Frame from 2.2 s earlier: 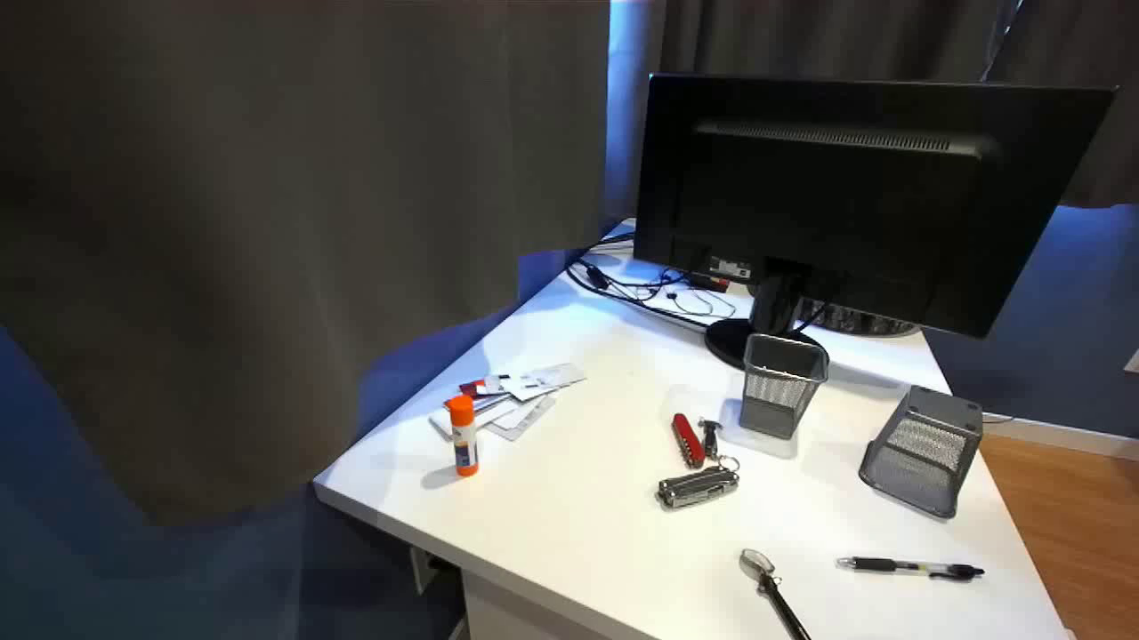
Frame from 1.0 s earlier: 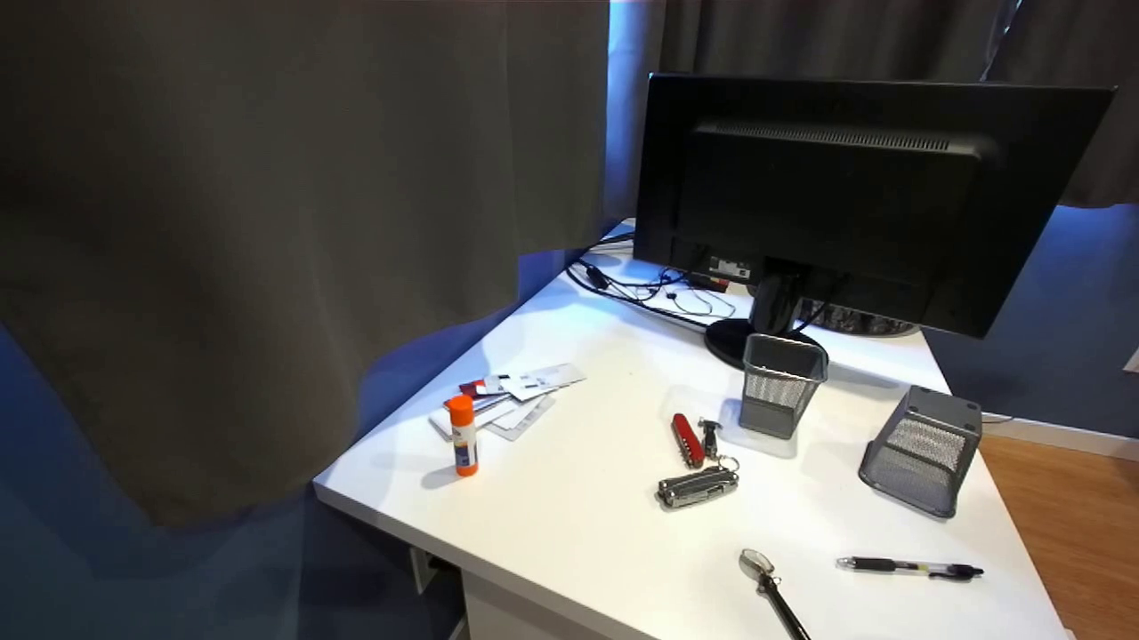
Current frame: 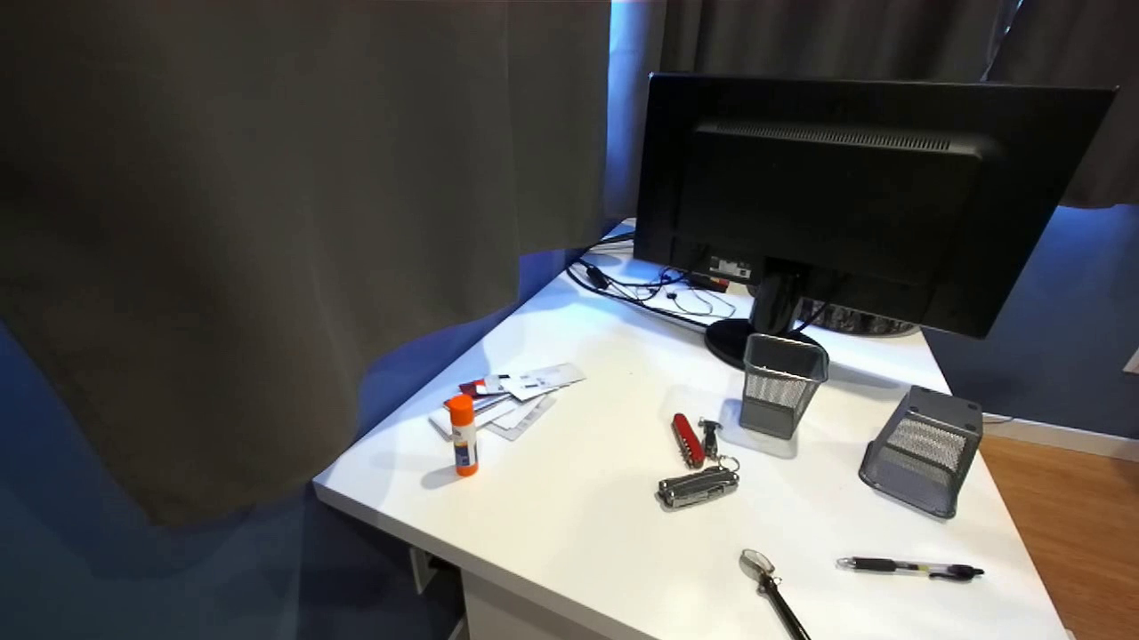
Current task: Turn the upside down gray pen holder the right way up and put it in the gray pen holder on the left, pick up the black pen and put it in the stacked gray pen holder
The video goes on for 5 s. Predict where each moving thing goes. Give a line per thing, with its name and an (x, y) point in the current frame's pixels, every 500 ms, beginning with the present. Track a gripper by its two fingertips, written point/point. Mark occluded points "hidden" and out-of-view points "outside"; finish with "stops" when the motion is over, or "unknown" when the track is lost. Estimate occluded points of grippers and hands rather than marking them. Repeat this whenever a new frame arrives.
gray mesh pen holder: (922, 452) (922, 452) (922, 452) (922, 452) (922, 452) (923, 452) (925, 453) (927, 453) (921, 437) (919, 411) (920, 379)
gripper: outside outside outside outside/(1047, 356) (1045, 402)/(955, 365) (1004, 406)/(921, 372) (996, 421)/(912, 388) (988, 428)/(917, 402) (988, 422)/(917, 396) (982, 379)/(913, 357) (975, 361)/(907, 342)

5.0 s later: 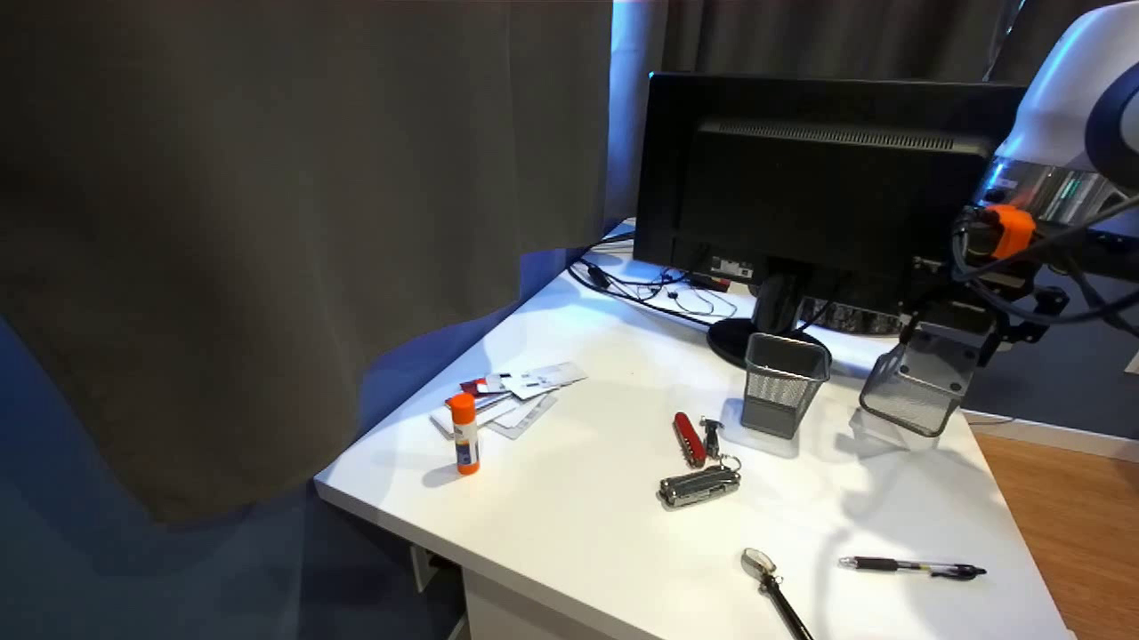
gray mesh pen holder: (920, 379) (928, 387) (928, 403) (925, 423) (922, 441) (922, 441) (923, 442) (931, 447) (922, 450) (908, 429) (898, 373)
gripper: (975, 361)/(907, 342) (984, 368)/(916, 349) (980, 383)/(911, 363) (988, 393)/(902, 369) (997, 390)/(911, 363) (1030, 398)/(943, 369) (1033, 428)/(946, 392) (1022, 449)/(949, 417) (979, 440)/(954, 427) (961, 418)/(954, 415) (954, 350)/(948, 347)

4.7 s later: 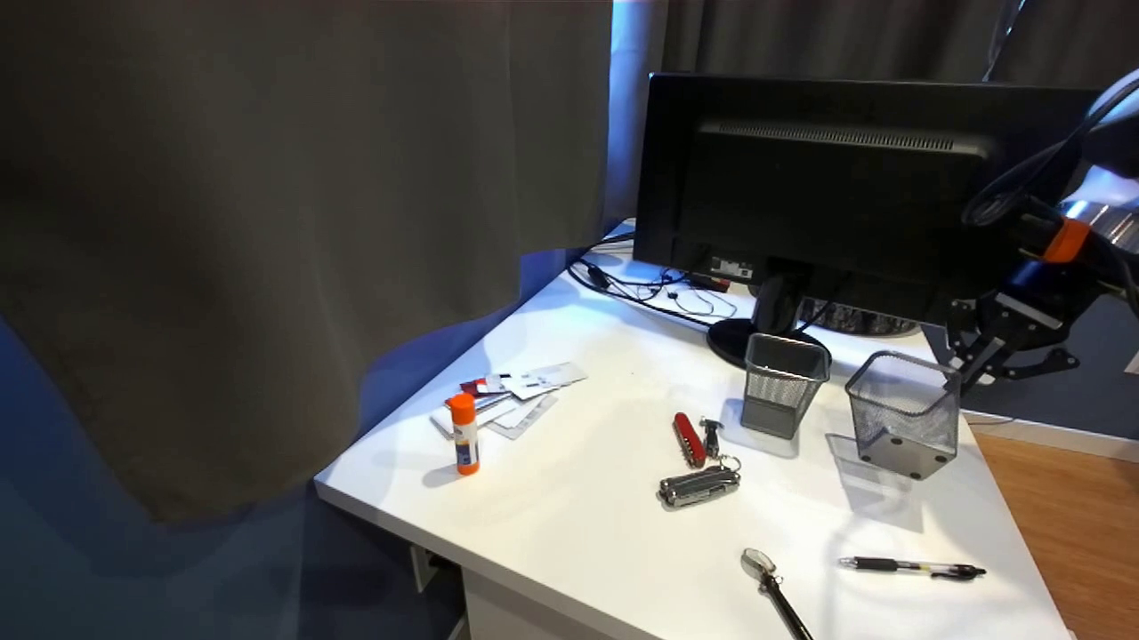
gray mesh pen holder: (904, 412) (891, 341) (862, 307) (838, 303) (837, 312) (840, 308) (820, 303) (807, 311) (801, 321) (790, 356) (787, 370)
gripper: (957, 396)/(951, 392) (944, 313)/(938, 309) (911, 274)/(905, 271) (889, 272)/(884, 269) (888, 280)/(883, 277) (893, 274)/(888, 271) (870, 270)/(864, 267) (849, 277)/(844, 274) (850, 286)/(844, 283) (844, 300)/(837, 296) (869, 275)/(829, 252)

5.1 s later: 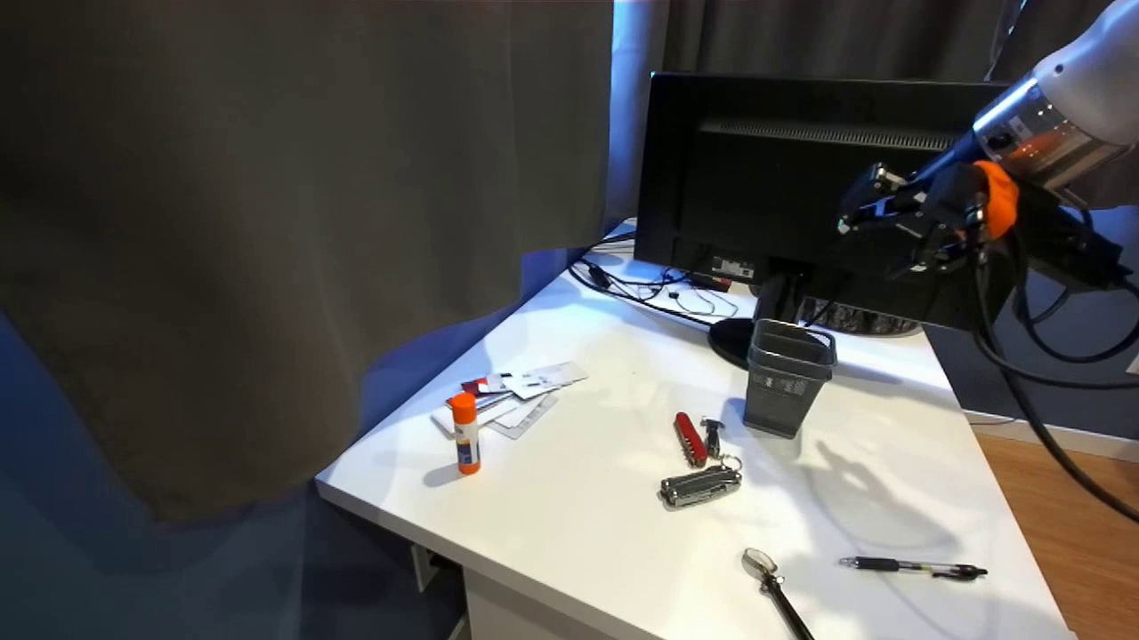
black pen: (911, 569) (911, 569) (911, 569) (911, 569) (911, 569) (911, 569) (911, 569) (910, 562) (903, 525) (896, 489) (888, 450)
gripper: (883, 269)/(833, 243) (967, 304)/(882, 270) (976, 313)/(888, 279) (1005, 389)/(903, 348) (1054, 520)/(929, 459) (985, 575)/(875, 498) (930, 589)/(840, 515) (892, 582)/(835, 530) (862, 569)/(849, 556) (857, 546)/(848, 537) (867, 449)/(858, 441)

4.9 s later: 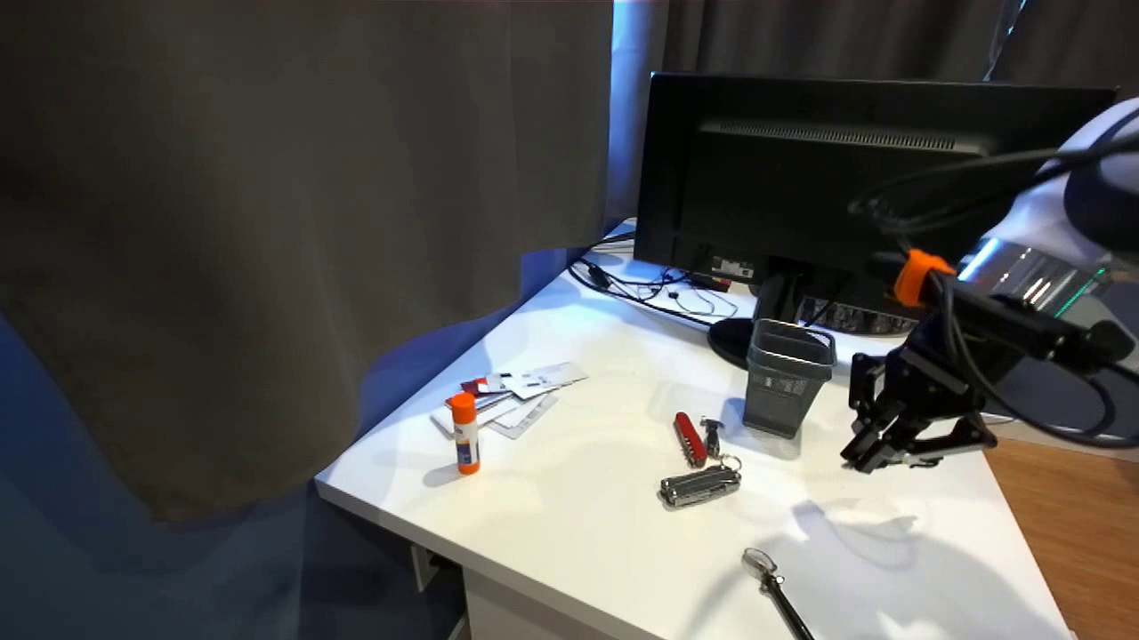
black pen: (892, 462) (878, 417) (864, 373) (850, 329) (836, 308) (814, 306) (793, 315) (784, 346) (781, 361) stops
gripper: (859, 471)/(850, 463) (868, 459)/(859, 451) (839, 399)/(832, 392) (821, 312)/(816, 305) (810, 270)/(807, 265) (784, 278)/(782, 273) (768, 284)/(767, 279) (768, 307)/(764, 287) (822, 302)/(812, 258) (894, 311)/(877, 261) (987, 363)/(950, 302)

